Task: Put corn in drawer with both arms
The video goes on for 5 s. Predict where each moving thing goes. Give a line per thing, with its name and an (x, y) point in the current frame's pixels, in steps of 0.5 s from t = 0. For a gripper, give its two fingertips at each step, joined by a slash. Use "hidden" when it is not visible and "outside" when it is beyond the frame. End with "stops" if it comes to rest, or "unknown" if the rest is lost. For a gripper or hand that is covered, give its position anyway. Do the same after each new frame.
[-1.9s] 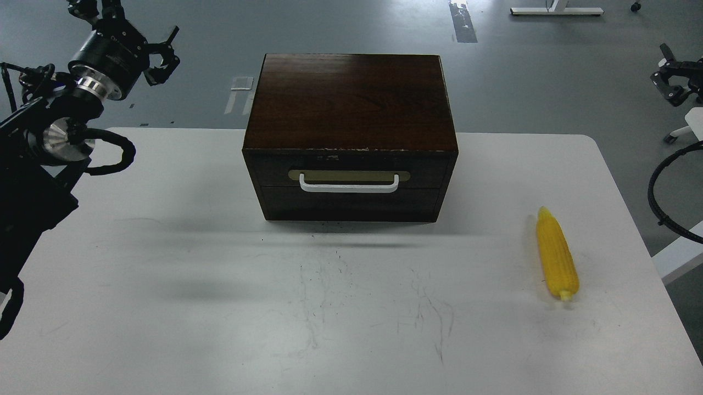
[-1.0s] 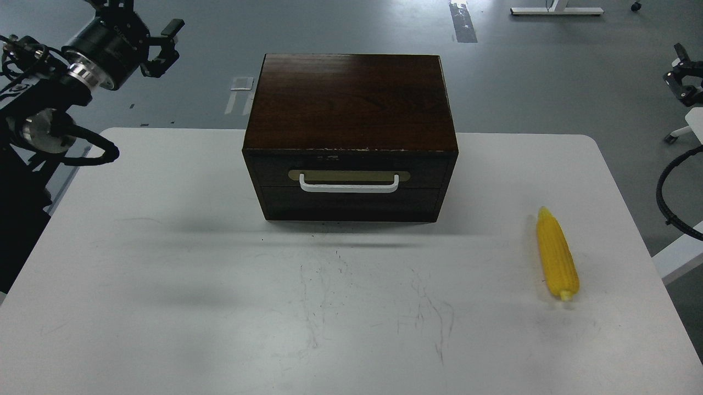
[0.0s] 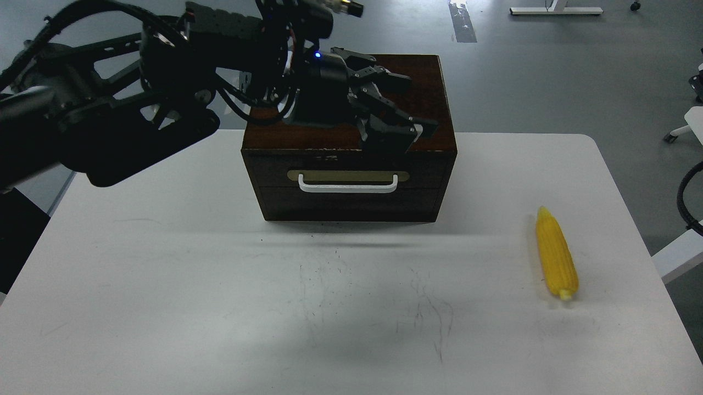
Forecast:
dark wooden drawer with white handle: (349, 173) (349, 173) (349, 173) (349, 173) (349, 173) (349, 173) (349, 176) (349, 181) (349, 189) (349, 196) (349, 201)
robot's left gripper: (436, 109)/(409, 74) (401, 196)/(400, 147) (396, 222)/(399, 174) (373, 211)/(372, 166) (357, 223)/(357, 180) (344, 224)/(344, 181) (344, 233)/(345, 190) (342, 249)/(344, 206) (339, 262)/(343, 218) (338, 280)/(344, 234) (346, 287)/(354, 235)

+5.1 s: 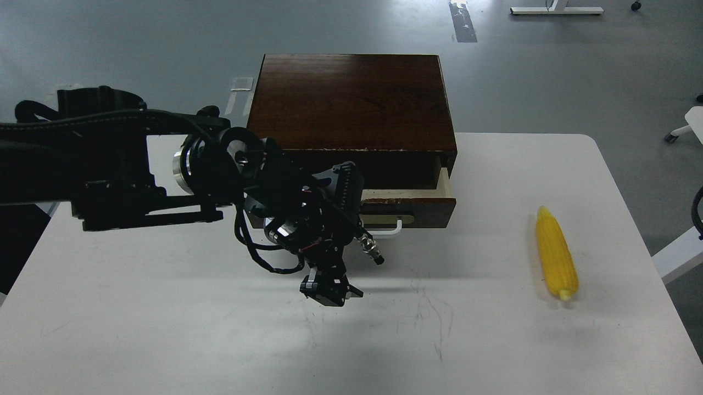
yellow corn cob: (557, 253) (557, 253) (557, 253) (557, 253) (557, 253) (557, 253) (558, 250) (573, 190) (535, 54) (395, 101) (388, 131)
robot's left gripper: (357, 287)/(365, 233) (497, 203)/(471, 155) outside outside outside outside outside outside outside outside outside
robot's right gripper: outside outside outside (685, 34)/(686, 83) (571, 157)/(607, 178) (561, 221)/(597, 234) (543, 253)/(561, 259) (560, 220)/(560, 220) (533, 41)/(533, 41) (412, 107)/(412, 107) (411, 155)/(411, 155)

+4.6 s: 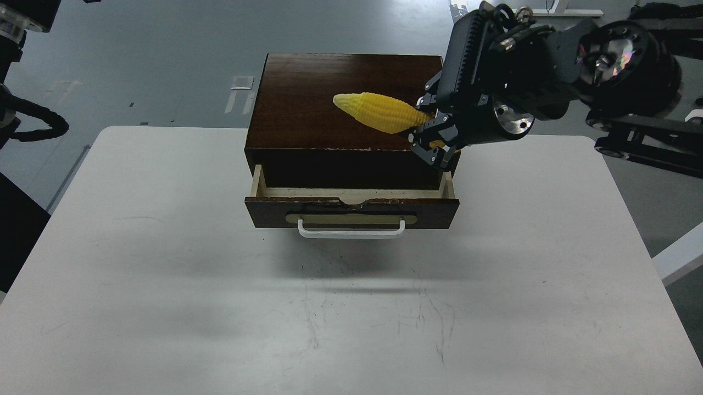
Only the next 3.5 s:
yellow corn cob: (393, 116) (387, 135) (381, 153) (368, 162) (367, 168) stops
robot's left gripper: outside outside outside/(140, 22) outside/(138, 20) outside/(134, 16) outside/(136, 2) outside/(159, 10) outside/(162, 27)
robot's right gripper: (409, 120)/(409, 120) (413, 161)/(413, 161) (402, 177)/(404, 166) (383, 185)/(388, 147) (372, 182)/(383, 128) outside outside outside/(643, 11)

